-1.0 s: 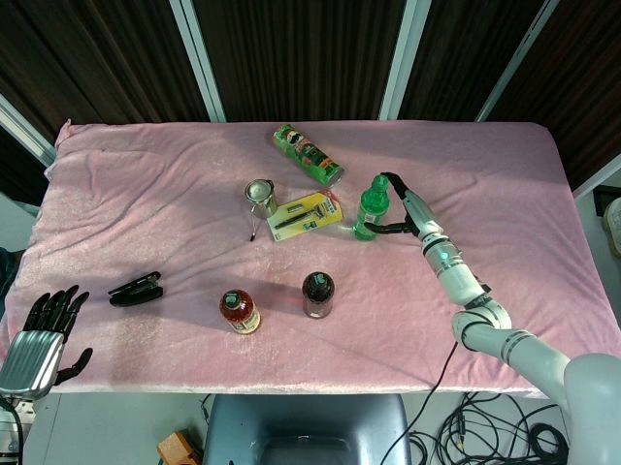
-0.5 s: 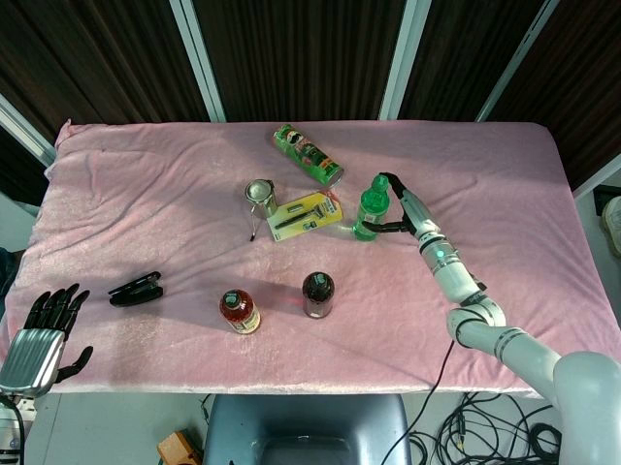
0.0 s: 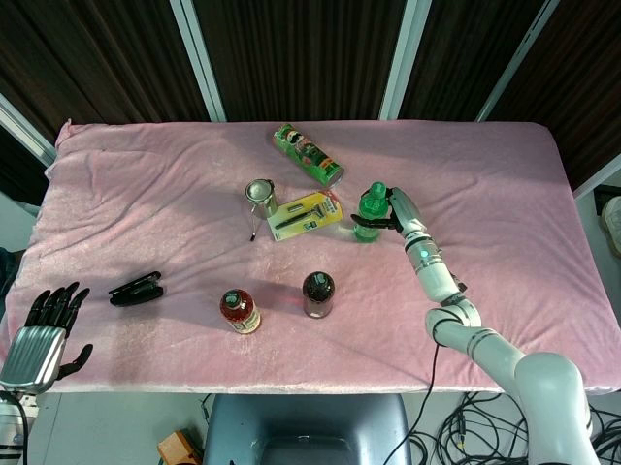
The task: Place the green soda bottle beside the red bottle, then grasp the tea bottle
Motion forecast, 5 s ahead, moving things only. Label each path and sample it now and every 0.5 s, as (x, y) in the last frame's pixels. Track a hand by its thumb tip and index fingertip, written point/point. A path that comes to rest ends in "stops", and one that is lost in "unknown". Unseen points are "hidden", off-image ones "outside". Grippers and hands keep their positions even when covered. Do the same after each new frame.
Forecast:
green soda bottle: (371, 212) (372, 214) (378, 248) (370, 279) (361, 283) stops
left robot hand: (90, 345)/(88, 289) (89, 347)/(87, 291) (94, 346)/(92, 291) (96, 347)/(96, 291) (97, 348)/(97, 292) (98, 347)/(98, 292) (101, 347)/(101, 292) (107, 348)/(109, 295) (141, 346)/(141, 292) (186, 340)/(181, 284) (221, 339)/(218, 281)
right robot hand: (351, 216)/(364, 194) (353, 209)/(364, 193) (357, 250)/(365, 225) (349, 284)/(356, 256) (340, 290)/(346, 260) (341, 292)/(346, 261) (351, 301)/(352, 258) (366, 309)/(362, 246) (419, 338)/(415, 267) (452, 361)/(450, 290) (452, 364)/(450, 292)

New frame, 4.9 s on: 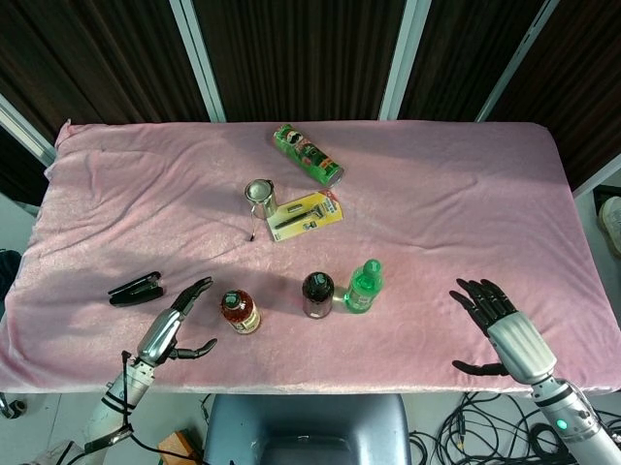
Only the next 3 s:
amber tea bottle: (240, 312) (244, 310) (244, 307) (232, 288) (252, 279) (261, 287) (265, 291)
left robot hand: (215, 340)/(212, 282) (245, 336)/(244, 279) (249, 322)/(248, 283) (239, 302)/(236, 264) (259, 294)/(255, 256) (267, 301)/(264, 263) (270, 306)/(268, 268)

